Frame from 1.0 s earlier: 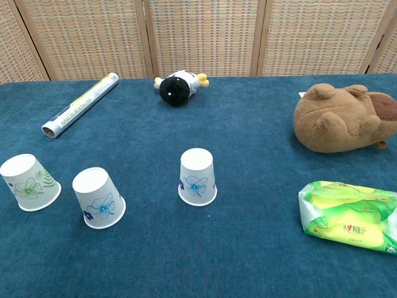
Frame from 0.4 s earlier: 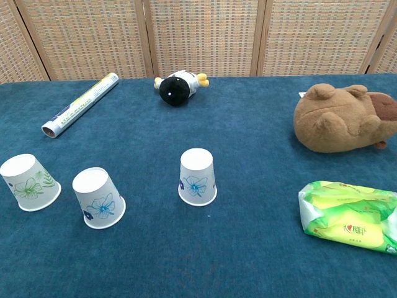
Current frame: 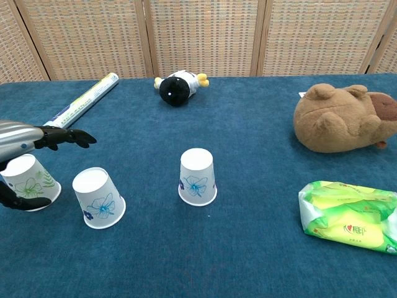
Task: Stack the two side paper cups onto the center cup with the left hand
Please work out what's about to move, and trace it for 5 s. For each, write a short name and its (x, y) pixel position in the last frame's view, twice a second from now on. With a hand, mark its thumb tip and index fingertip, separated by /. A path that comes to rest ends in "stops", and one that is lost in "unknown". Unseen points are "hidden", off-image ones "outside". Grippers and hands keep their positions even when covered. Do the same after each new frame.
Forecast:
white paper cup with blue flowers: (99, 198) (99, 198) (98, 200) (99, 164) (155, 137) (178, 141) (195, 163) (198, 171) stops
left robot hand: (50, 202)/(96, 142) (73, 202)/(107, 160) (79, 204)/(103, 172) (80, 170)/(101, 135) (137, 140)/(158, 106) (161, 143)/(181, 110) (175, 149)/(206, 95) (90, 144)/(129, 83) (23, 163)/(52, 103) (0, 183)/(33, 130) (7, 192)/(41, 155)

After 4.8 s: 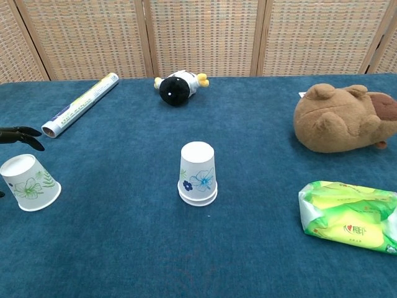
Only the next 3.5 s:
white paper cup with green flowers: (30, 183) (29, 182) (89, 116) (133, 122) (173, 128) (193, 146) (198, 168) (198, 168)
left robot hand: (4, 194)/(43, 150) (13, 188)/(37, 162) (73, 122)/(97, 94) (119, 127)/(141, 98) (160, 132)/(182, 102) (182, 133)/(210, 90) (136, 118)/(166, 47) (55, 100)/(74, 16)

